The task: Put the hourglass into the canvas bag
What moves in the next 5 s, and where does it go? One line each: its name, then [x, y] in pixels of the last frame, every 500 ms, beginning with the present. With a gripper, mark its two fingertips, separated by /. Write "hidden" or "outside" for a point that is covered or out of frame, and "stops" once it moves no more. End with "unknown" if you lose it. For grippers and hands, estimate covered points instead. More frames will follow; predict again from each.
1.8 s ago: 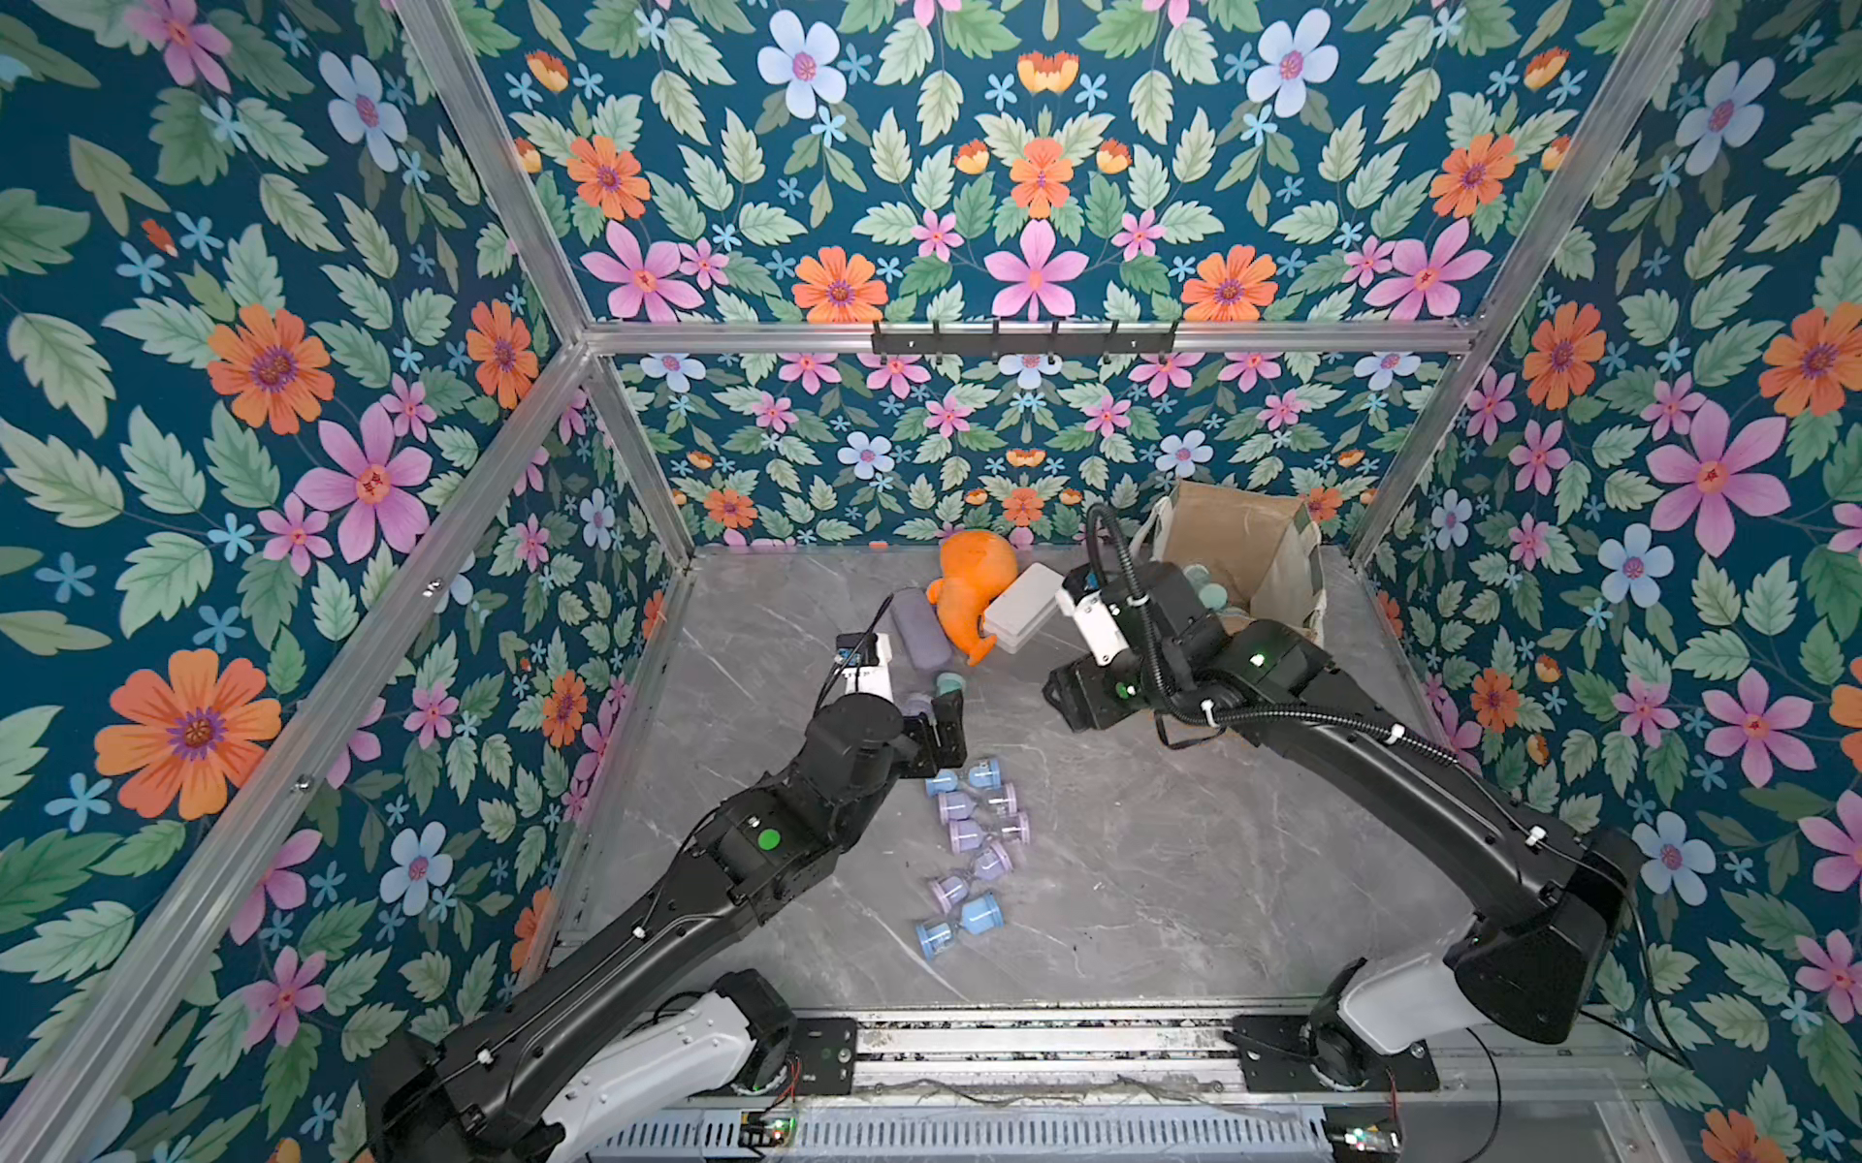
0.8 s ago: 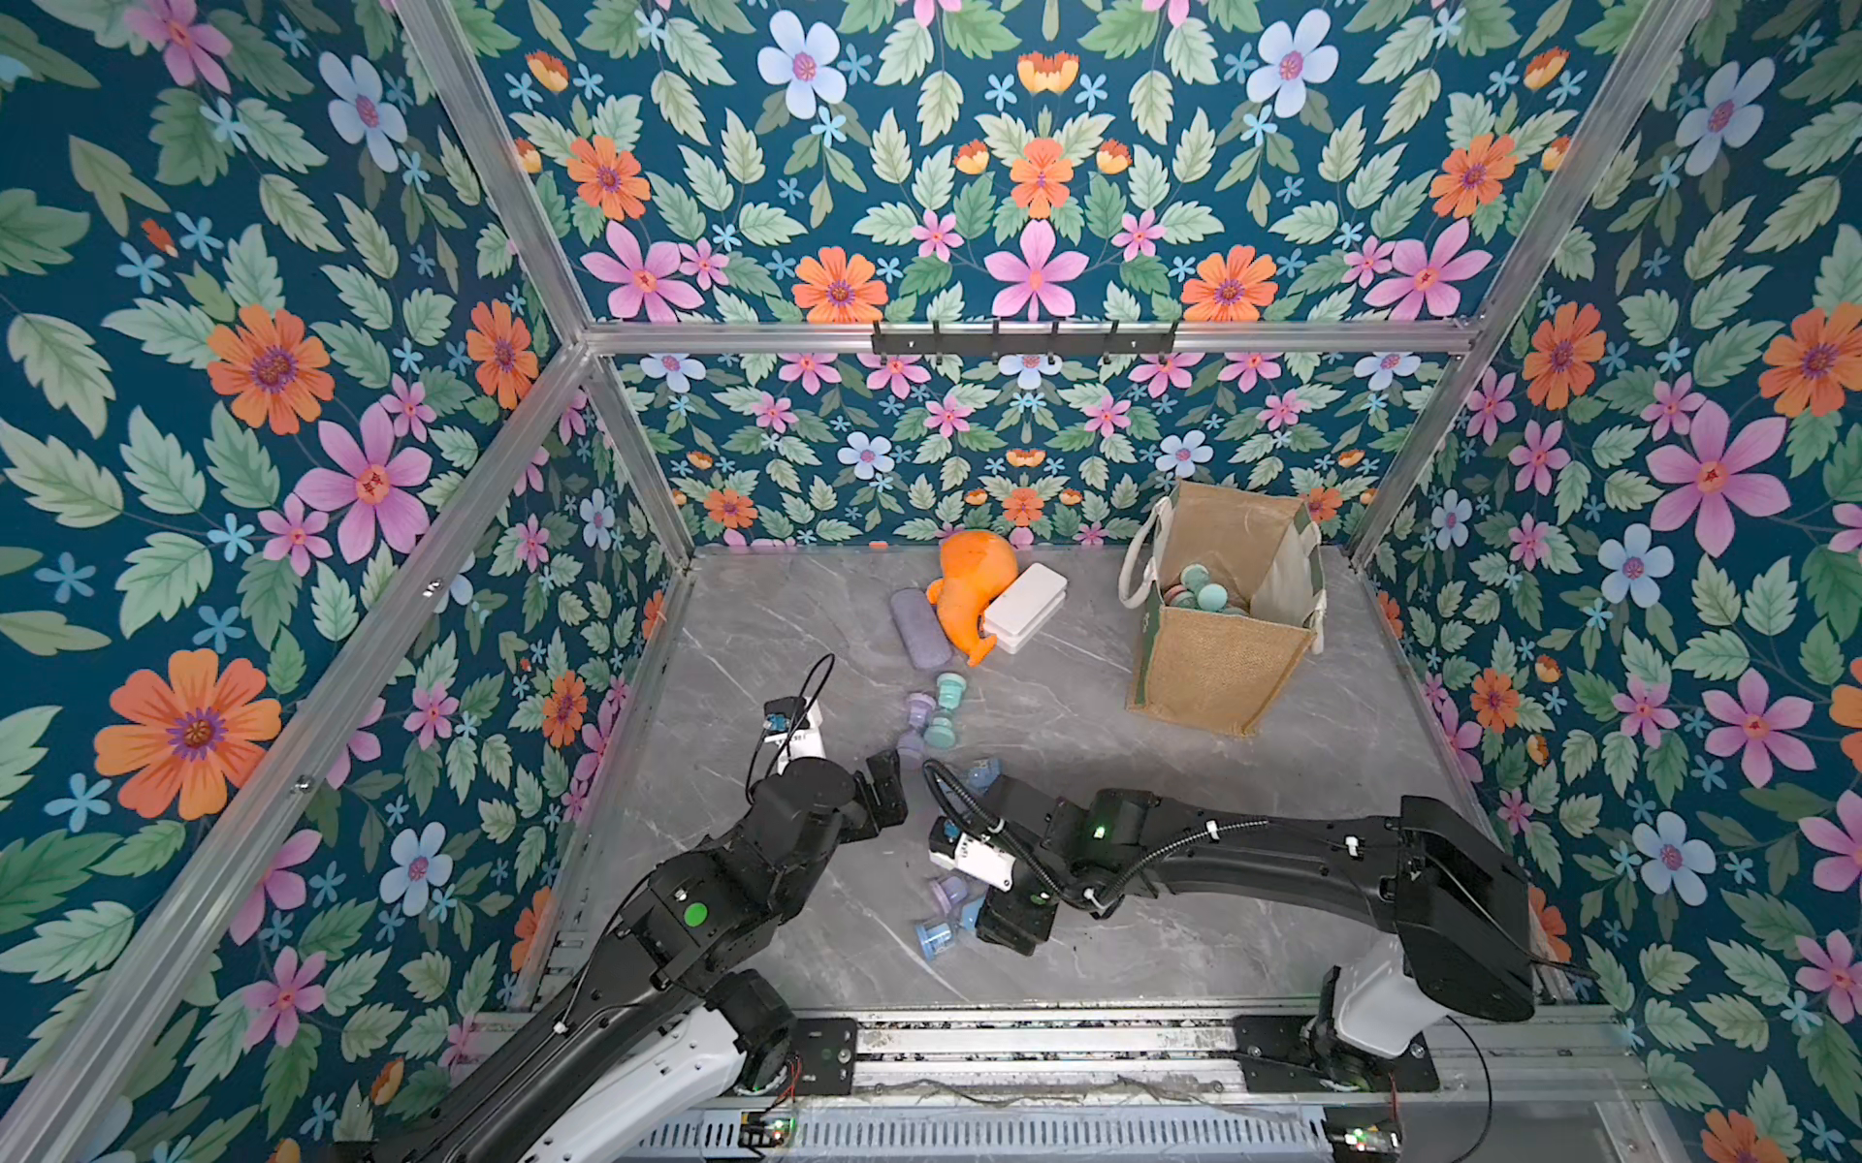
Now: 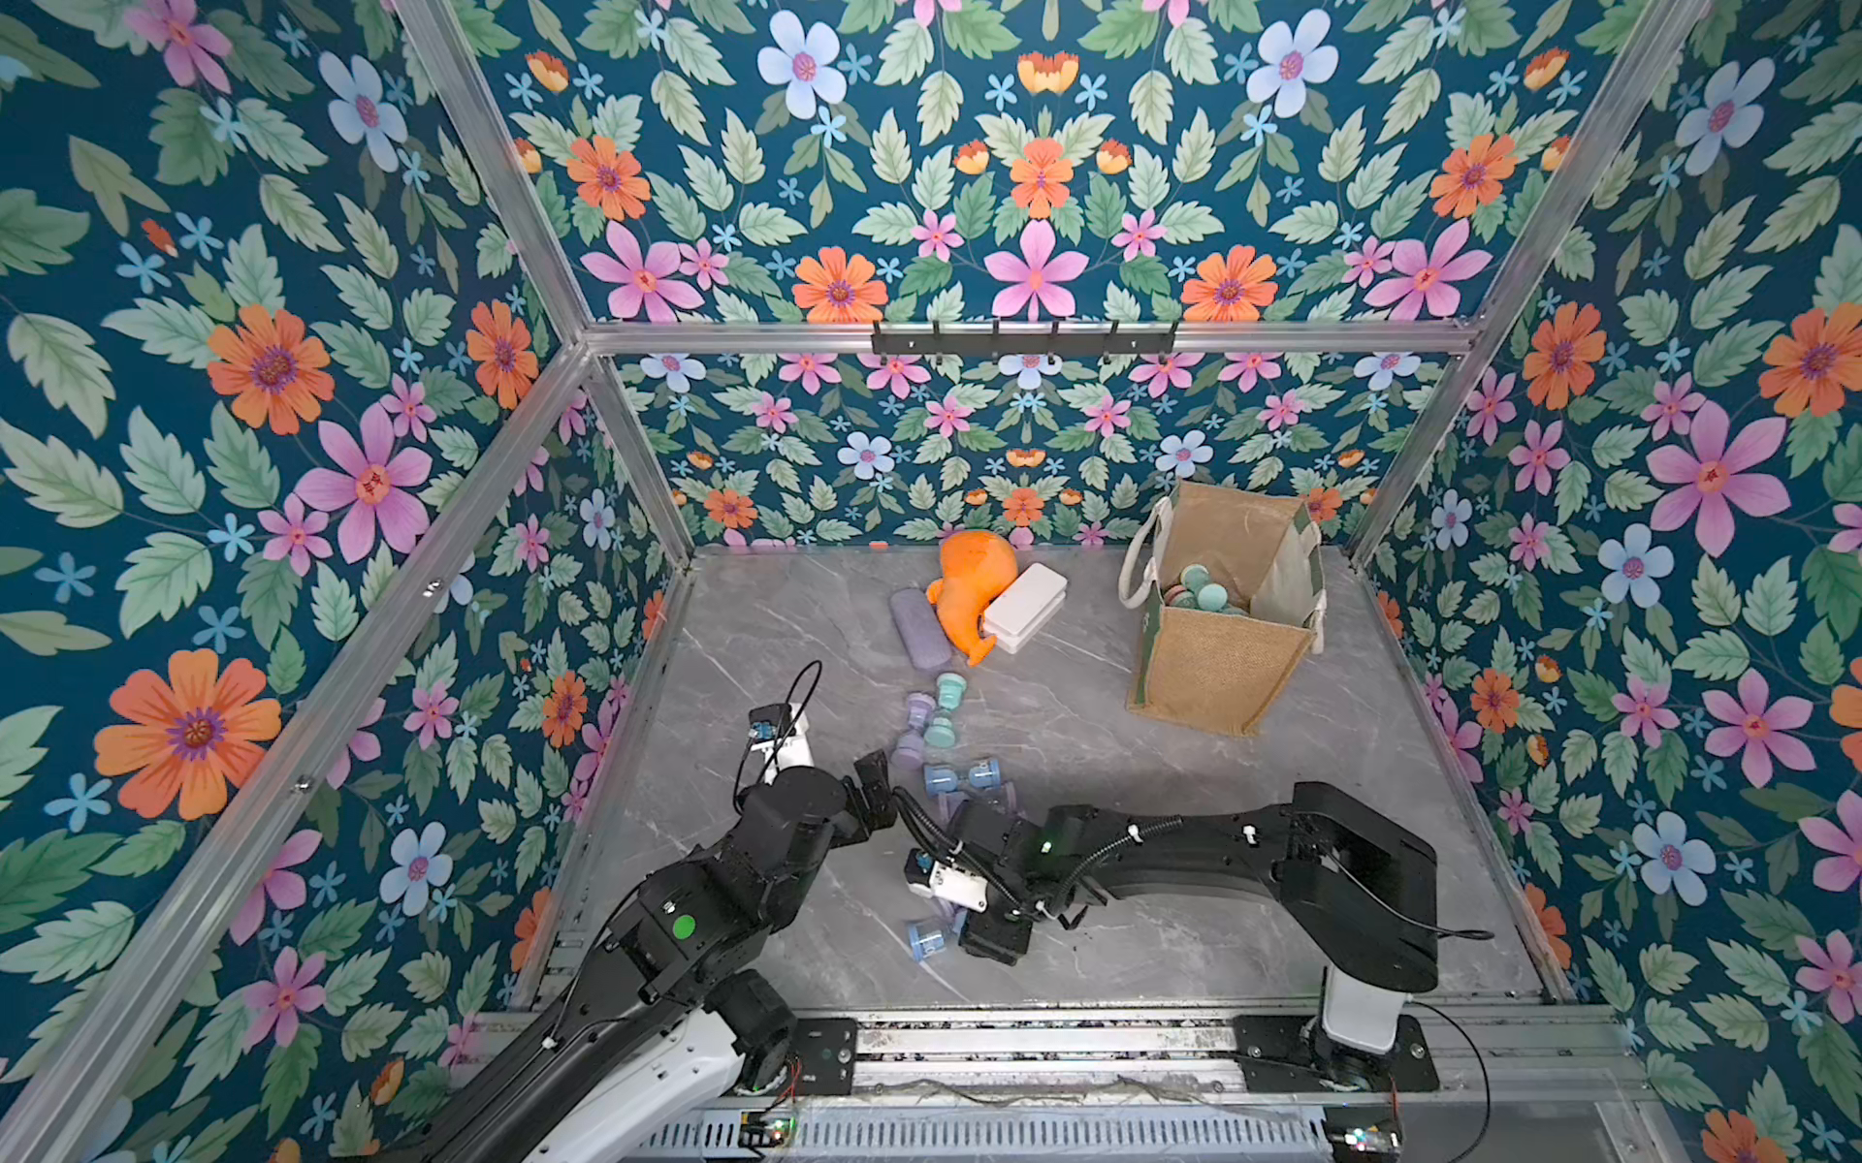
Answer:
blue hourglass: [949, 925] [949, 925] [952, 926] [957, 927] [953, 927] [951, 926] [951, 905] [979, 814] [1075, 673] [1193, 552] [1205, 552]
robot's left gripper: [805, 775]/[886, 759] [804, 775]/[885, 758] [805, 775]/[886, 758] [805, 774]/[887, 758] [807, 773]/[889, 757] [806, 772]/[887, 756] [806, 768]/[887, 752] [813, 742]/[896, 728] [885, 673]/[968, 671] [966, 633]/[1043, 639] [1000, 624]/[1075, 631]
robot's right gripper: [972, 952]/[986, 900] [964, 947]/[975, 902] [977, 952]/[988, 907] [986, 952]/[997, 904] [988, 948]/[998, 909] [989, 948]/[997, 912] [989, 932]/[999, 899] [999, 867]/[1013, 838] [1073, 706]/[1098, 691] [1191, 592]/[1220, 595] [1207, 578]/[1237, 583]

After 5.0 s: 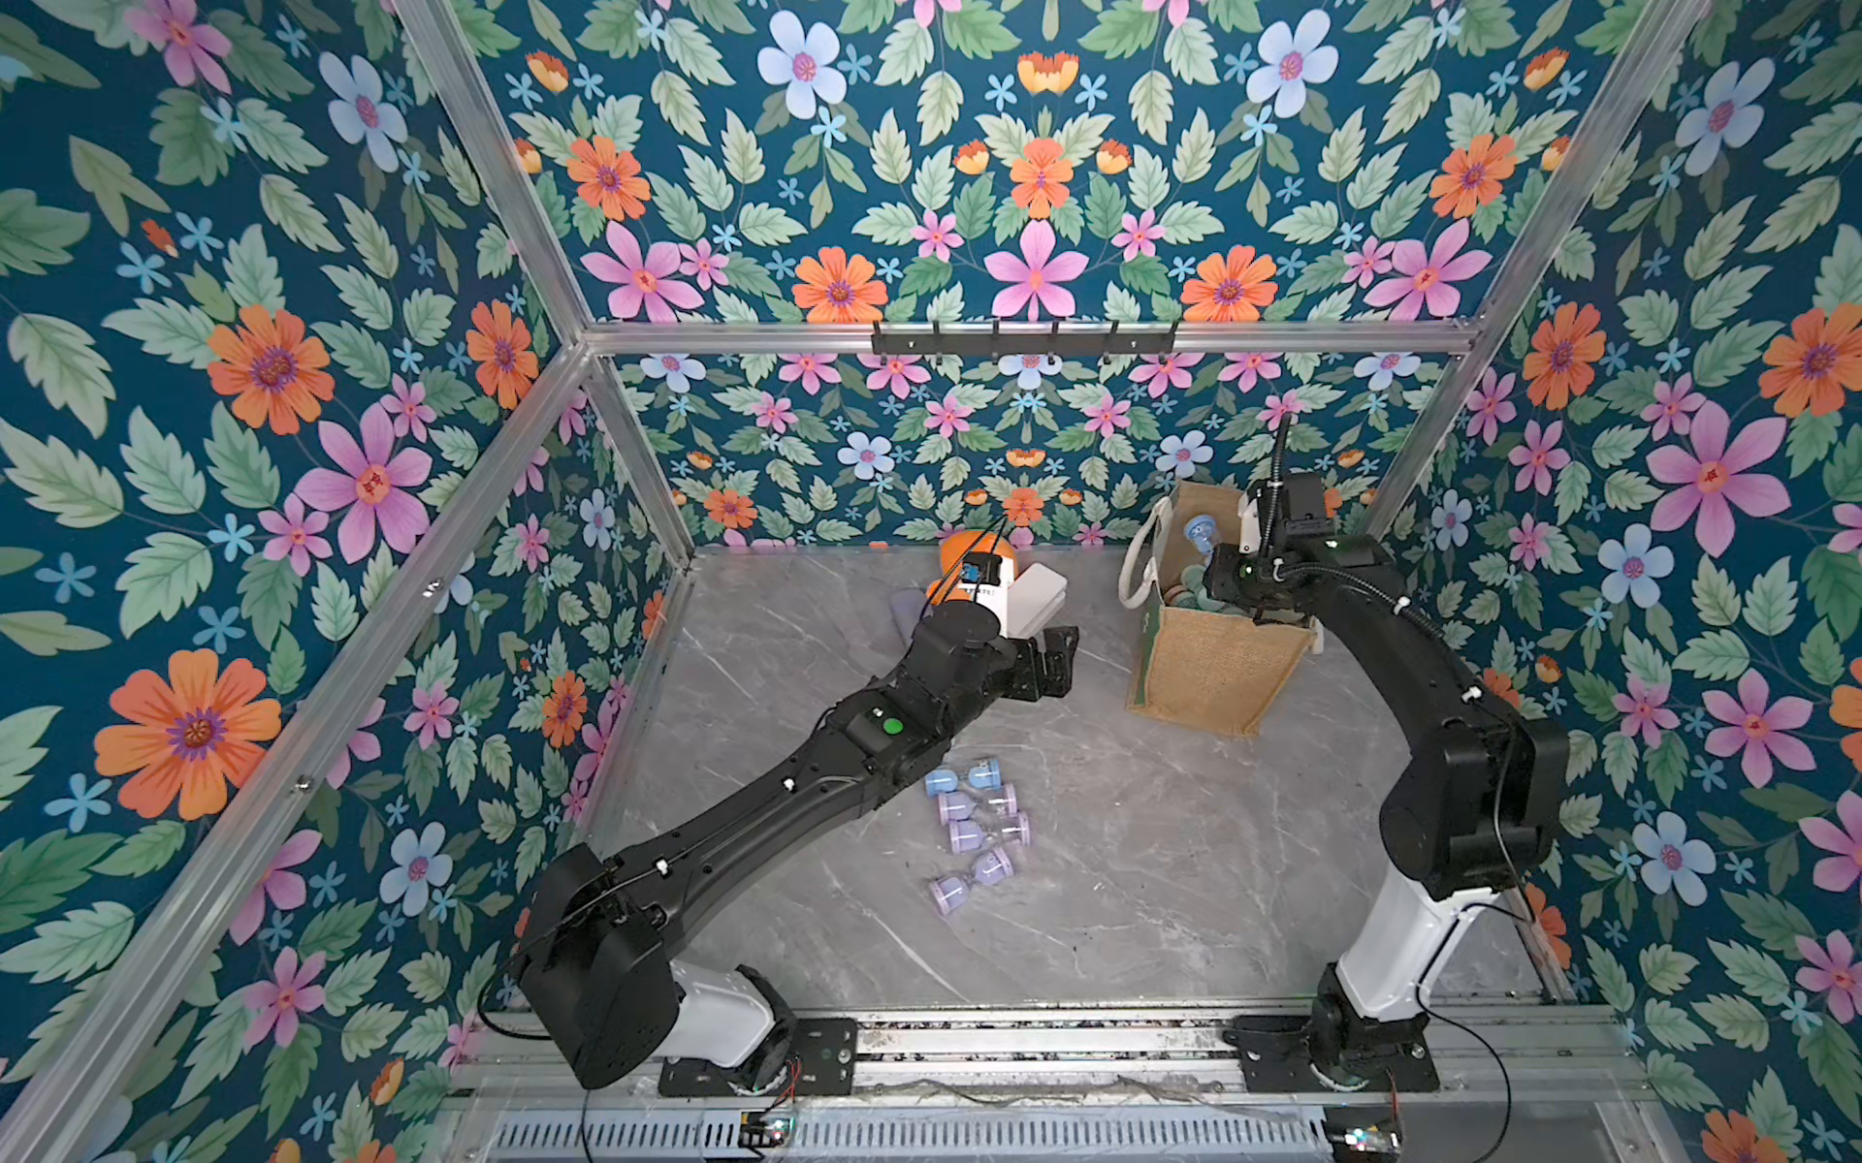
blue hourglass: [1205, 552] [1193, 579] [1188, 593] hidden hidden [1184, 599] stops
robot's left gripper: [1000, 624]/[1075, 631] [998, 625]/[1073, 631] [995, 626]/[1069, 631] [971, 637]/[1046, 641] [897, 682]/[976, 681] [844, 740]/[925, 733] [821, 761]/[902, 749] stops
robot's right gripper: [1207, 578]/[1237, 583] [1195, 602]/[1224, 606] [1190, 601]/[1234, 606] [1198, 538]/[1248, 547] [1075, 653]/[1124, 634] [1006, 844]/[1032, 797] [983, 880]/[999, 834] [983, 894]/[995, 849] [998, 912]/[1010, 869] stops

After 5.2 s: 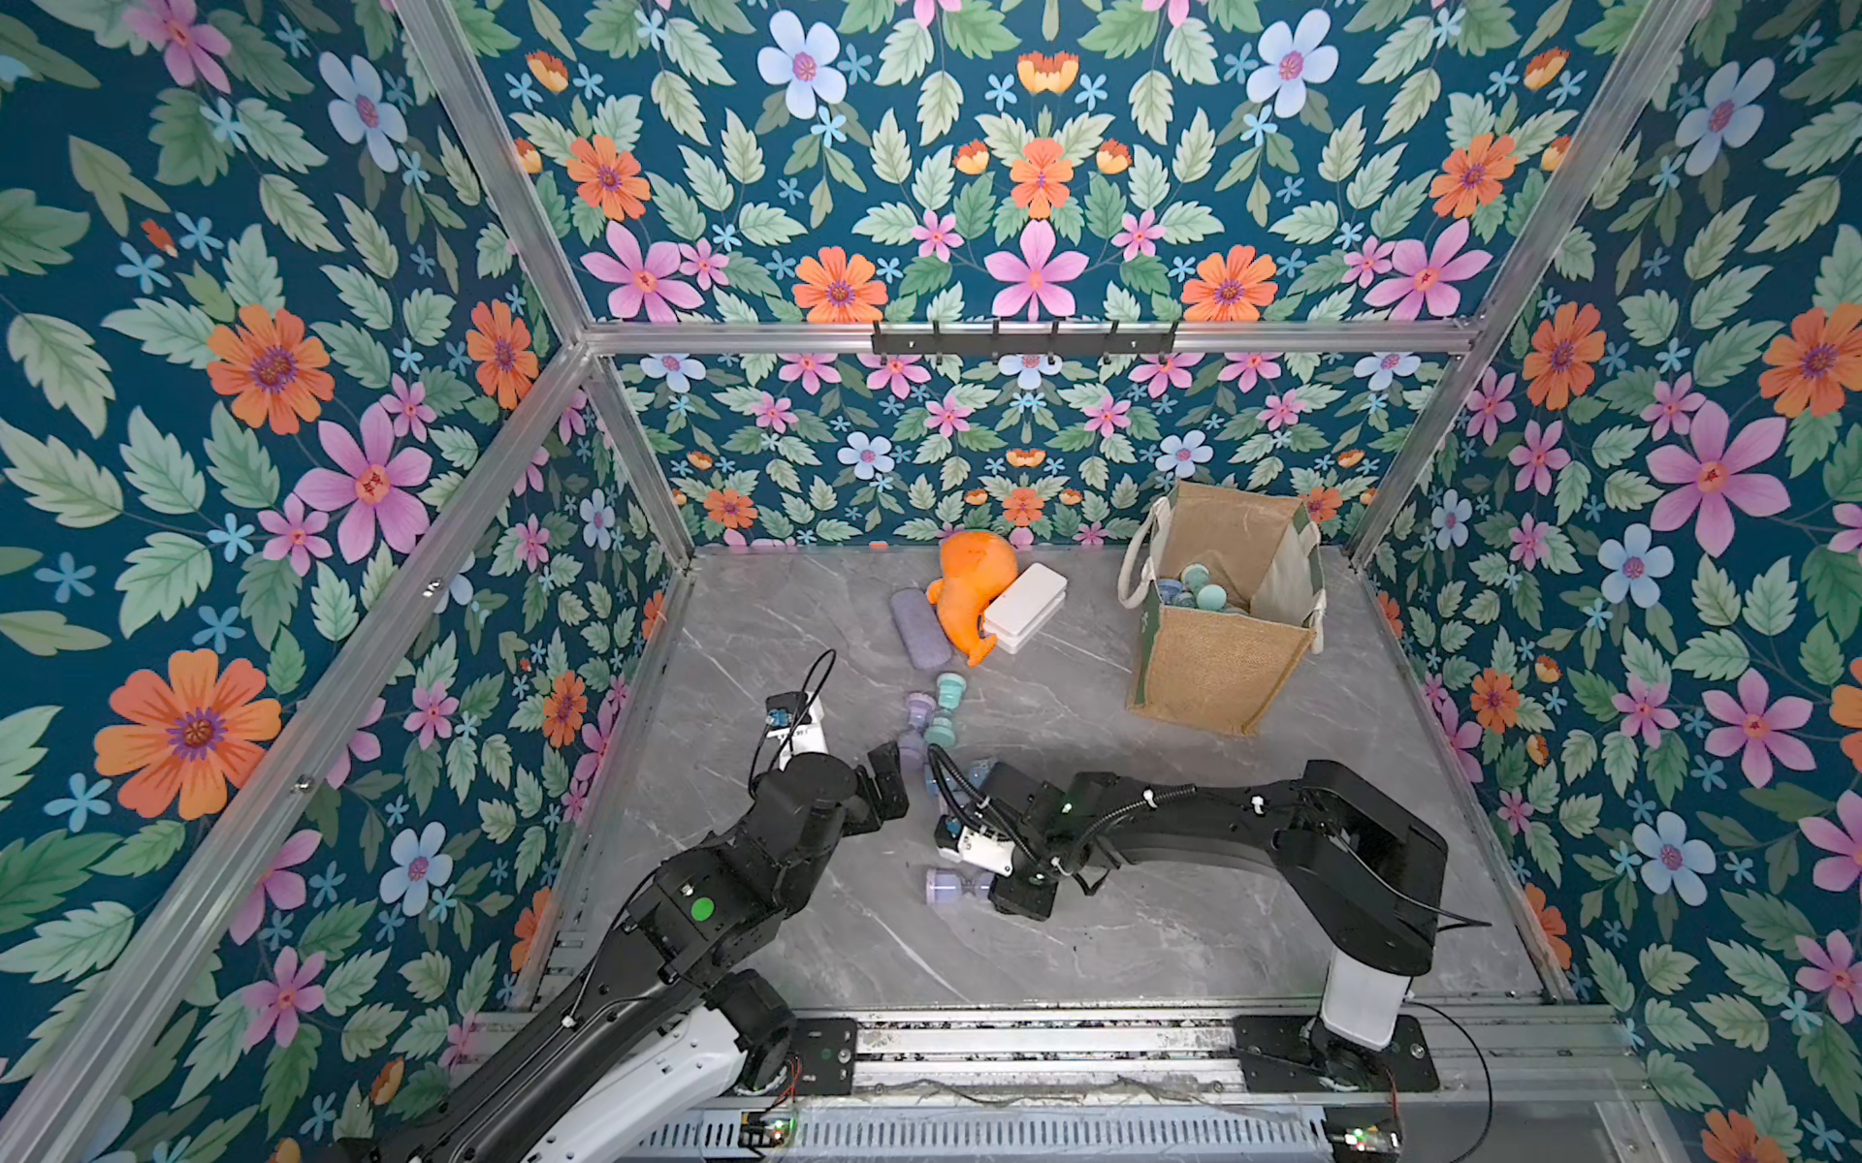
purple hourglass: [966, 884] [998, 803] [1030, 723] [1062, 643] [1190, 544] [1197, 546] [1194, 570] [1191, 580] [1190, 581] hidden [1190, 581]
robot's left gripper: [816, 763]/[897, 749] [817, 759]/[898, 744] [826, 729]/[909, 718] [884, 659]/[968, 658] [960, 624]/[1039, 631] [988, 620]/[1063, 626] [986, 623]/[1060, 628] [980, 621]/[1055, 624] [942, 636]/[1018, 636] [881, 687]/[960, 682] [847, 720]/[927, 710]
robot's right gripper: [1001, 910]/[1011, 878] [995, 903]/[1005, 873] [1002, 830]/[1018, 805] [1075, 683]/[1099, 671] [1188, 585]/[1217, 588] [1205, 573]/[1234, 577] [1196, 601]/[1223, 602] [1198, 585]/[1240, 589] [1182, 564]/[1229, 568] [1059, 684]/[1105, 659] [1002, 818]/[1030, 778]

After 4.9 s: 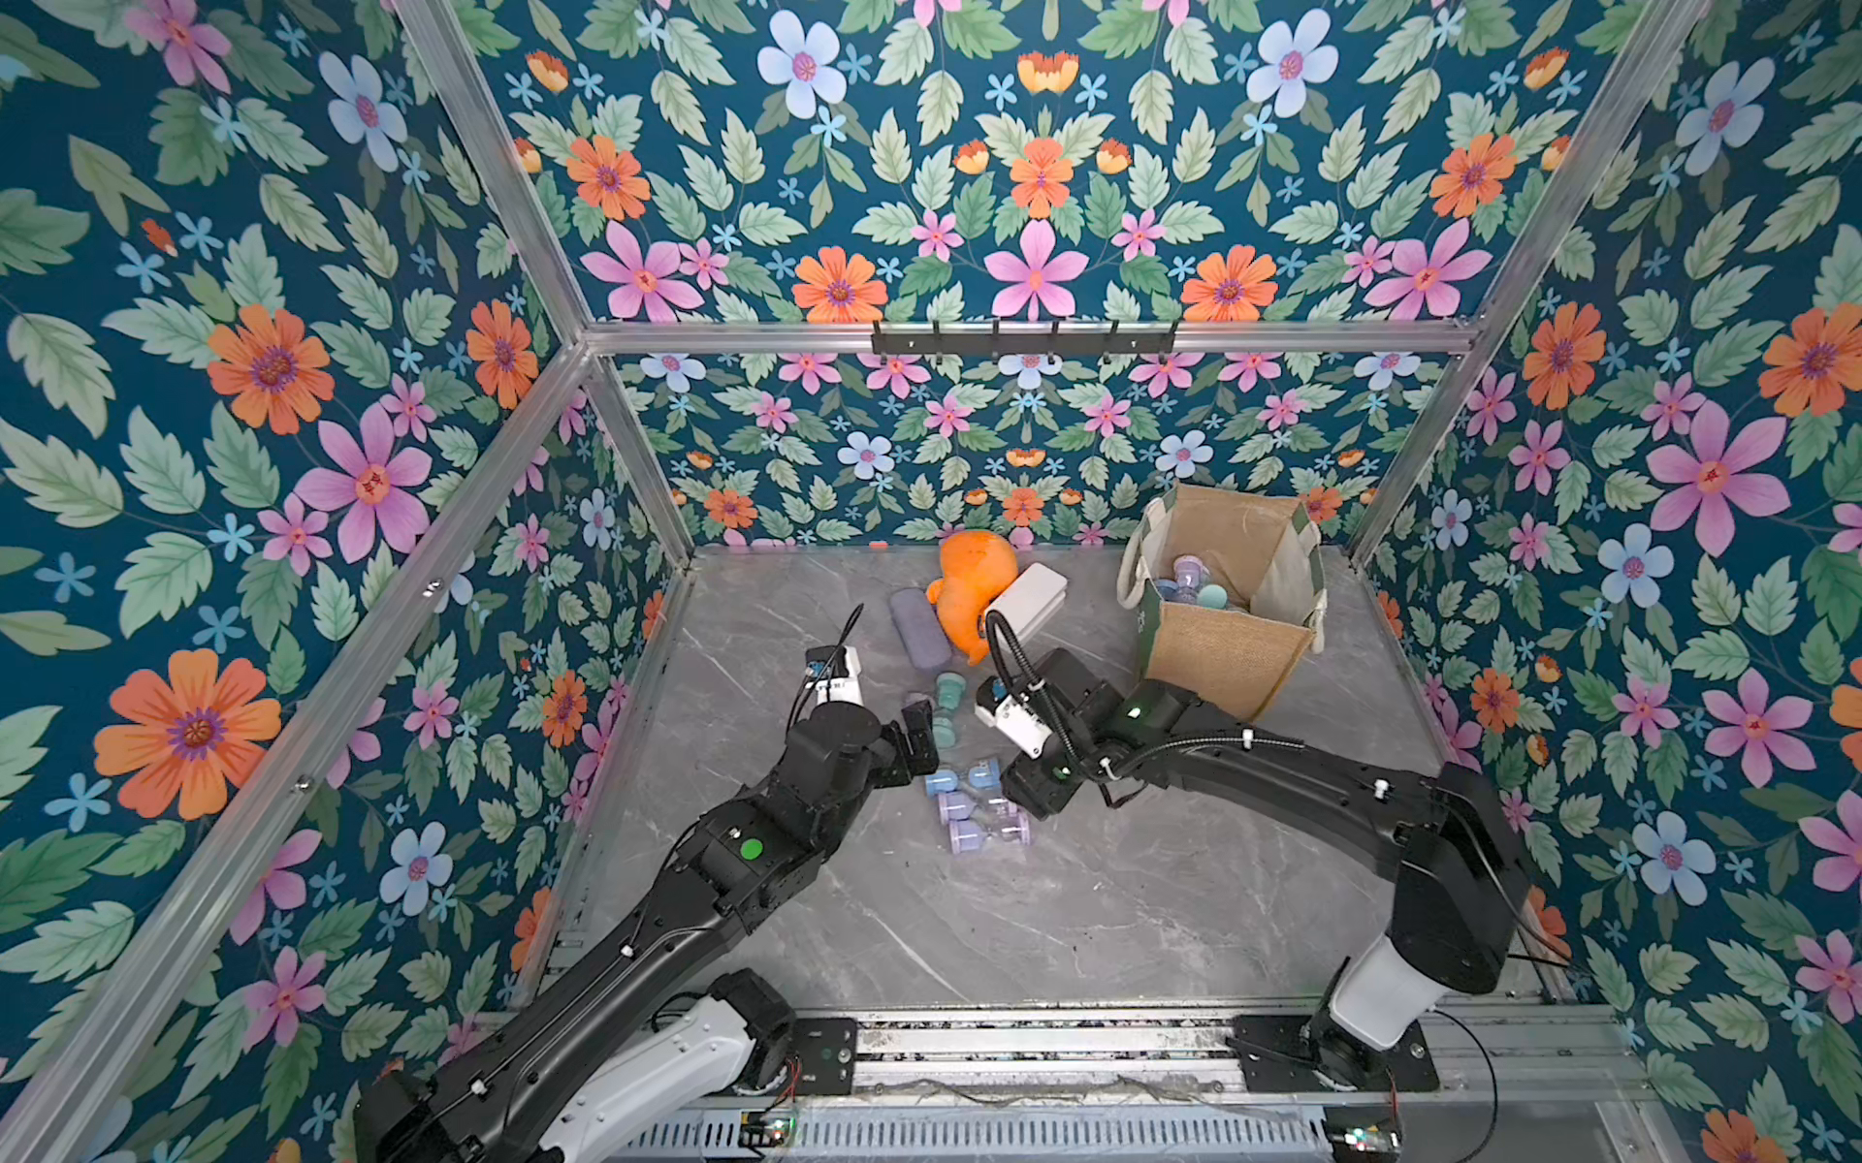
purple hourglass: [989, 832] [989, 832] [989, 834] [986, 840] [987, 840] [989, 838] [996, 791] [1058, 672] [1109, 623] [1154, 595] [1199, 567]
robot's left gripper: [850, 717]/[930, 707] [840, 730]/[919, 718] [835, 733]/[914, 720] [835, 734]/[914, 721] [834, 734]/[913, 721] [833, 734]/[912, 720] [834, 718]/[914, 705] [867, 678]/[947, 670] [917, 647]/[995, 644] [956, 635]/[1030, 635] [972, 632]/[1044, 632]
robot's right gripper: [1008, 795]/[1039, 756] [996, 846]/[1019, 805] [996, 868]/[1017, 827] [1001, 880]/[1018, 844] [1011, 881]/[1025, 850] [1013, 875]/[1026, 850] [1013, 832]/[1028, 809] [1057, 716]/[1080, 703] [1165, 605]/[1191, 603] [1199, 572]/[1225, 575] [1190, 595]/[1215, 596]

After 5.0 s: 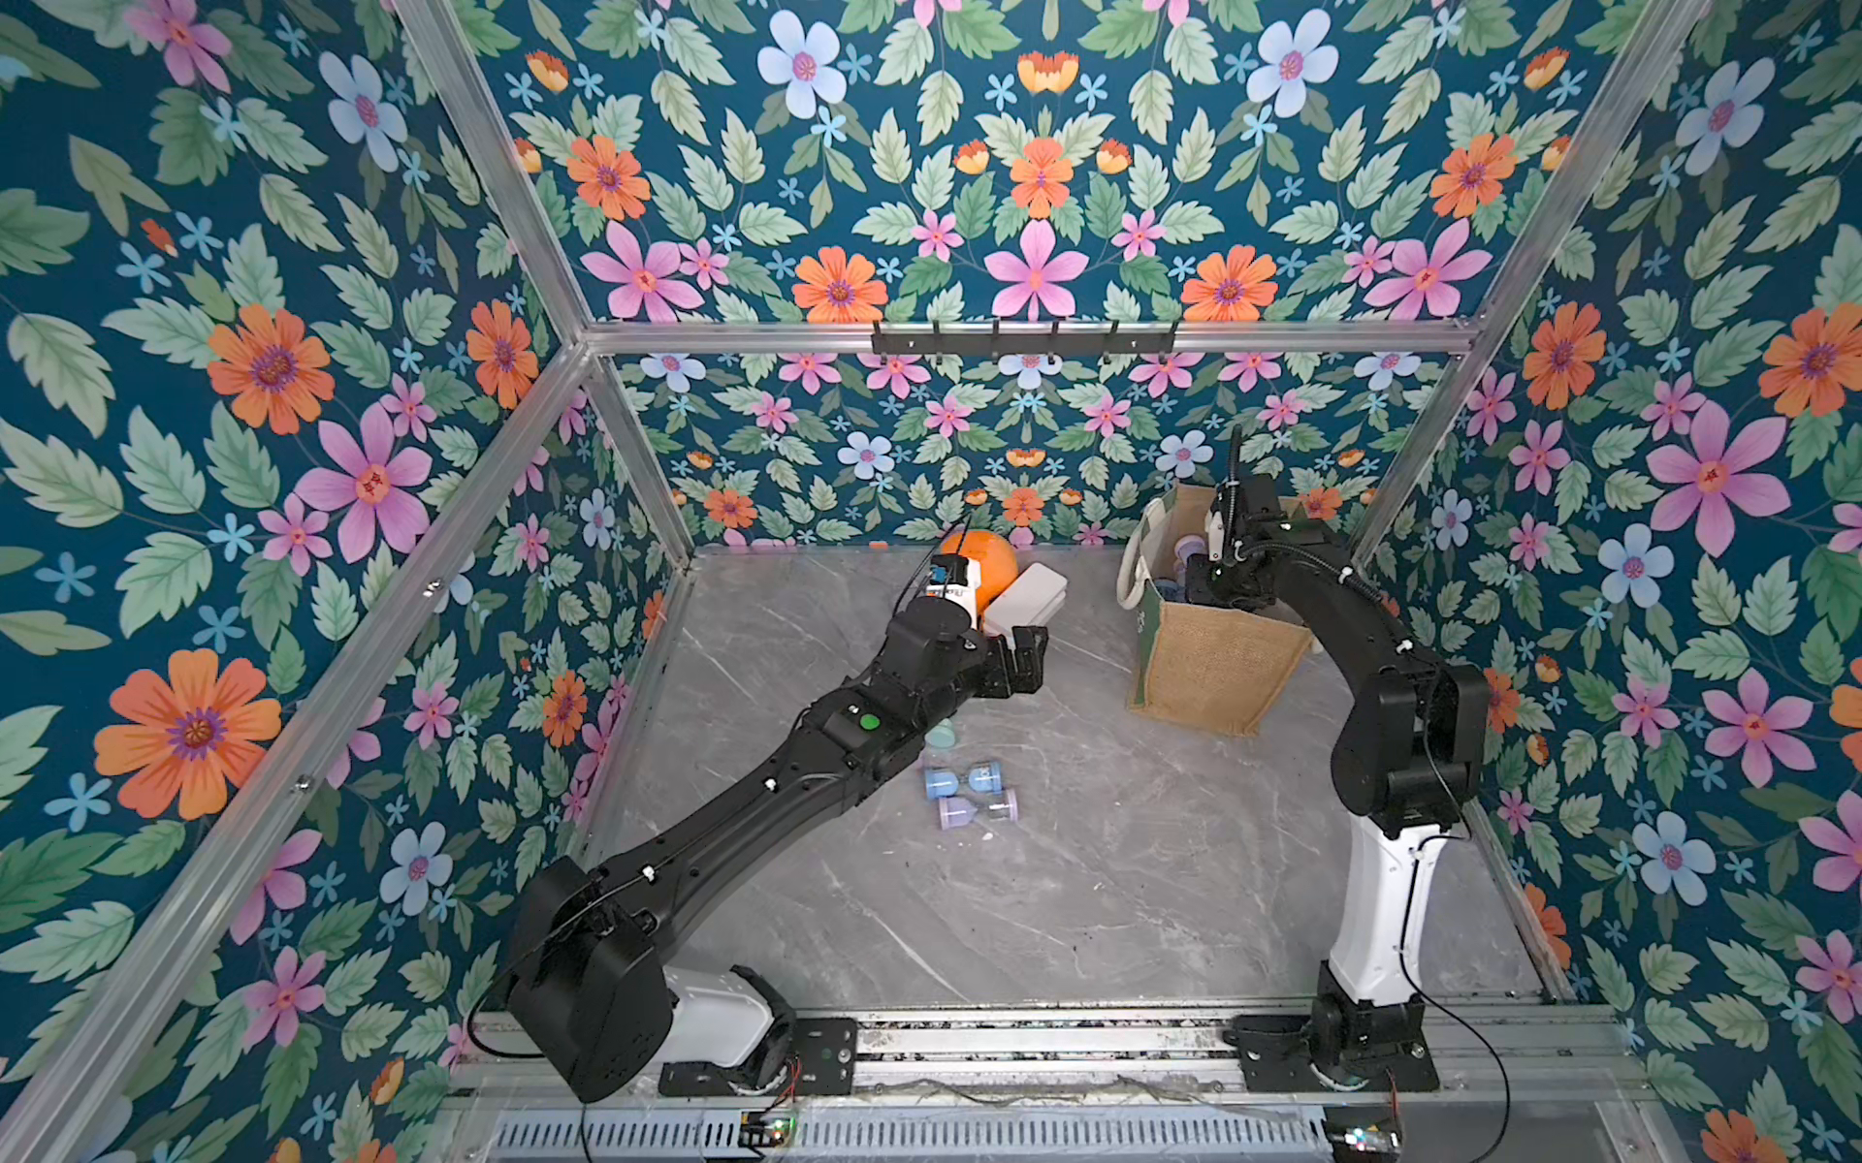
robot's left gripper: [972, 632]/[1044, 632] [971, 629]/[1043, 629] [955, 631]/[1028, 630] [905, 662]/[981, 659] [856, 708]/[934, 699] [836, 729]/[915, 715] stops
robot's right gripper: [1190, 595]/[1215, 597] [1184, 611]/[1223, 613] [1202, 568]/[1248, 574] [1114, 612]/[1159, 603] [1021, 739]/[1058, 712] [984, 798]/[1011, 764] [980, 823]/[1004, 788] [987, 852]/[1007, 816] [989, 850]/[1006, 819] [994, 848]/[1008, 823] [994, 829]/[1008, 806]

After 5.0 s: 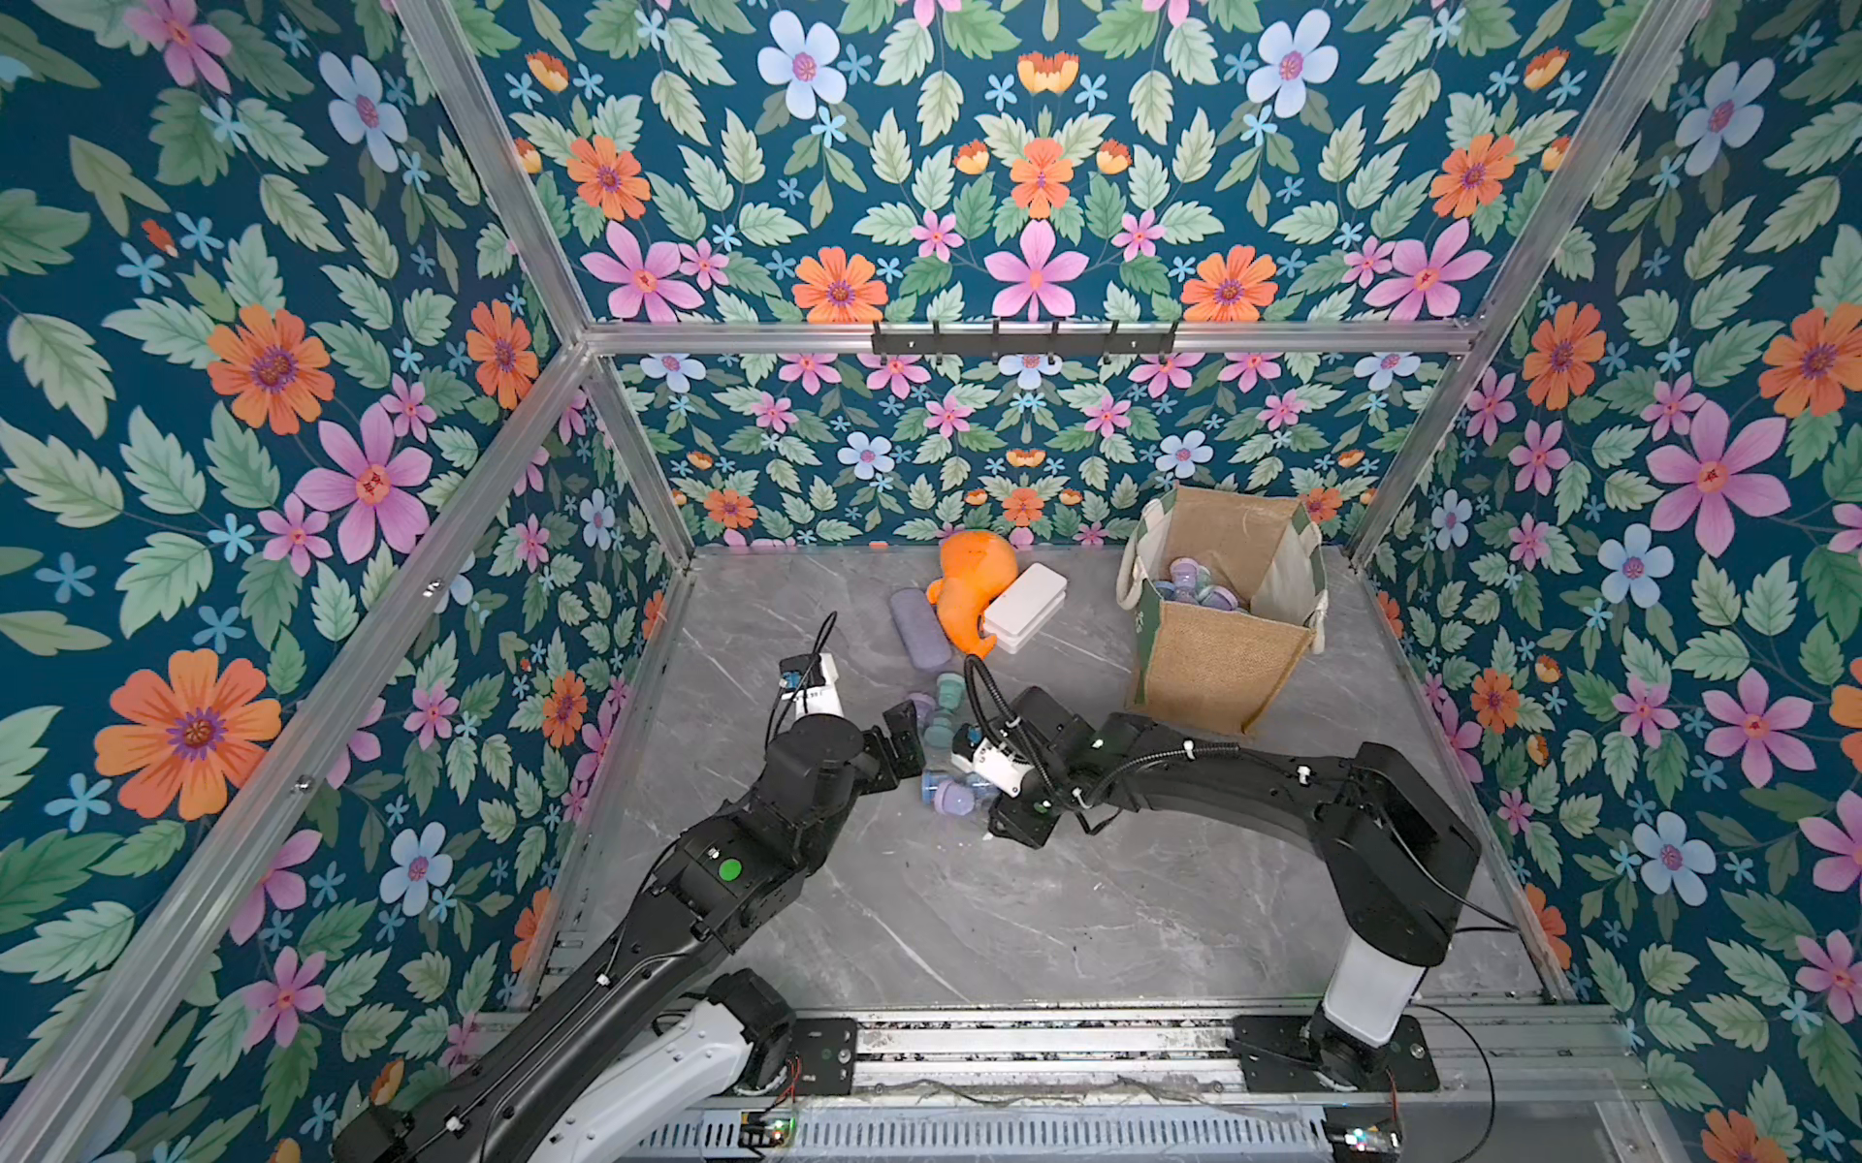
purple hourglass: [978, 800] [1012, 715] [1090, 652] [1167, 588] [1212, 555] [1210, 570] [1207, 584] hidden [1207, 587] stops
robot's left gripper: [835, 722]/[914, 707] [857, 695]/[936, 685] [910, 660]/[986, 655] [962, 651]/[1035, 650] [992, 650]/[1062, 650] [988, 648]/[1059, 648] [971, 644]/[1044, 644] [915, 678]/[991, 676] [858, 730]/[936, 719] [843, 741]/[921, 727] [840, 742]/[919, 728]
robot's right gripper: [994, 829]/[1008, 806] [1024, 747]/[1043, 730] [1123, 625]/[1147, 622] [1200, 573]/[1226, 577] [1196, 579]/[1221, 583] [1191, 603]/[1223, 606] [1194, 571]/[1238, 579] [1087, 612]/[1132, 603] [985, 749]/[1018, 719] [960, 783]/[986, 750] [963, 820]/[986, 785]

